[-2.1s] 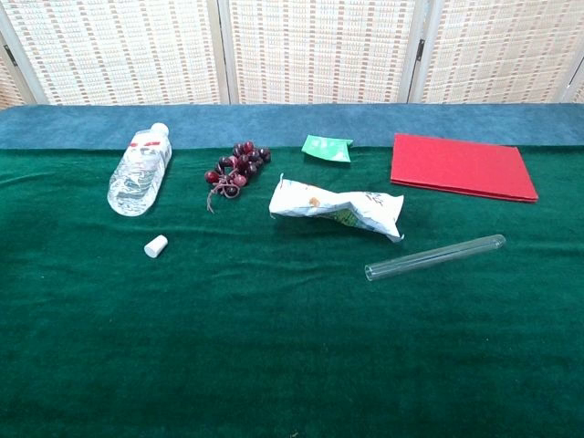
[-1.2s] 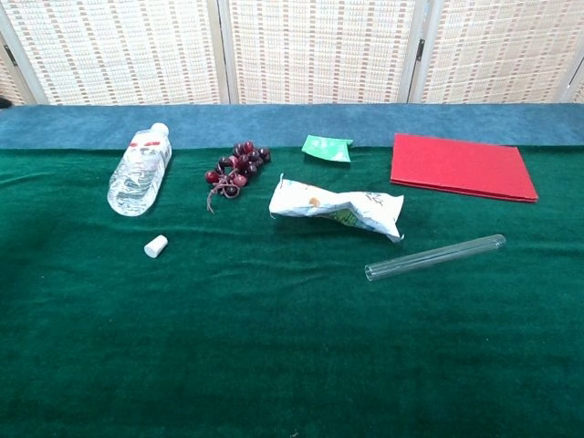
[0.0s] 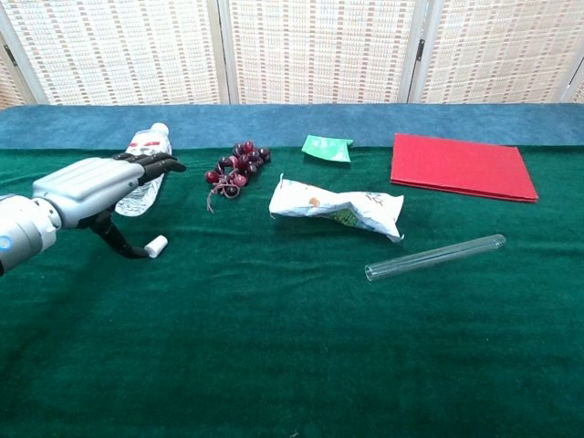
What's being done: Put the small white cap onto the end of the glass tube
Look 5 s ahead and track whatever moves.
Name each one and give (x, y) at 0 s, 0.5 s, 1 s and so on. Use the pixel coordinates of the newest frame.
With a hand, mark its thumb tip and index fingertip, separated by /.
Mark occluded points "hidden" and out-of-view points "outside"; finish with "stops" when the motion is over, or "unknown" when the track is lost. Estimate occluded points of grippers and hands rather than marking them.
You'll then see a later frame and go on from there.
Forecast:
small white cap: (156, 246) (161, 241) (162, 233) (162, 231) (164, 231) (164, 231) (164, 231) (164, 231) (164, 231) (165, 229) (156, 218)
left robot hand: (149, 253)/(185, 169) (158, 244)/(190, 160) (159, 231)/(188, 149) (159, 227)/(189, 145) (162, 220)/(191, 138) (136, 231)/(166, 172) (142, 240)/(162, 202) (157, 238)/(169, 211) (165, 235)/(170, 217) (163, 234)/(169, 222) (154, 224)/(160, 211)

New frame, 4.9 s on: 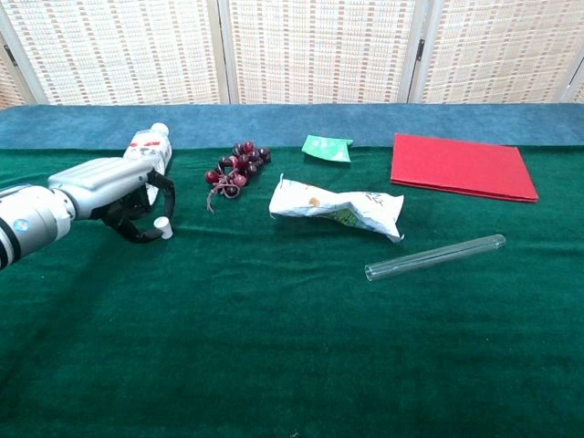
small white cap: (163, 227) (136, 194) (106, 199) (103, 207) (102, 212) (102, 215) (100, 217) (99, 214) (101, 173) (145, 98) (176, 85)
clear glass test tube: (435, 257) (435, 257) (435, 257) (435, 257) (435, 257) (435, 257) (435, 257) (433, 256) (416, 224) (346, 174) (299, 163)
left robot hand: (162, 232)/(168, 220) (133, 201)/(140, 185) (104, 204)/(109, 190) (101, 212)/(106, 198) (100, 217)/(105, 202) (99, 221)/(105, 206) (98, 222)/(103, 207) (97, 219)/(102, 204) (98, 178)/(103, 162) (139, 103)/(143, 85) (170, 90)/(174, 70)
right robot hand: outside outside (523, 219)/(506, 211) (461, 253)/(446, 234) (437, 264)/(416, 242) (443, 265)/(422, 245) (444, 265)/(433, 250) (440, 264)/(433, 250) (425, 235)/(420, 215) (358, 193)/(356, 176) (310, 184)/(310, 166)

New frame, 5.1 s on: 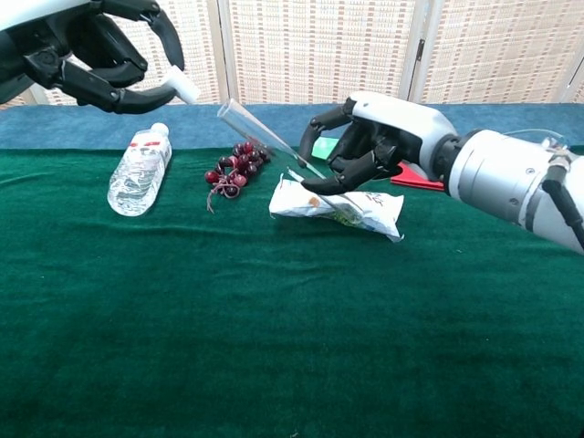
small white cap: (182, 85) (191, 85) (196, 83) (196, 81) (197, 83) (199, 86) (202, 99) (214, 171) (230, 252) (232, 275) (239, 292)
clear glass test tube: (291, 162) (280, 159) (275, 156) (274, 153) (271, 150) (266, 149) (271, 154) (301, 191) (316, 249) (314, 266) (317, 274)
left robot hand: (175, 90)/(180, 70) (186, 90)/(190, 69) (191, 88)/(195, 67) (190, 87)/(194, 66) (191, 91)/(195, 70) (196, 95)/(200, 75) (196, 105)/(205, 65) (172, 142)/(199, 19) (135, 148)/(160, 35) (124, 154)/(146, 42) (104, 147)/(120, 36)
right robot hand: (302, 183)/(302, 166) (292, 180)/(292, 162) (287, 177)/(287, 160) (285, 173)/(286, 157) (282, 171)/(282, 154) (276, 170)/(276, 152) (277, 174)/(278, 156) (306, 204)/(305, 185) (318, 258)/(315, 241) (323, 262)/(316, 246) (351, 208)/(326, 196)

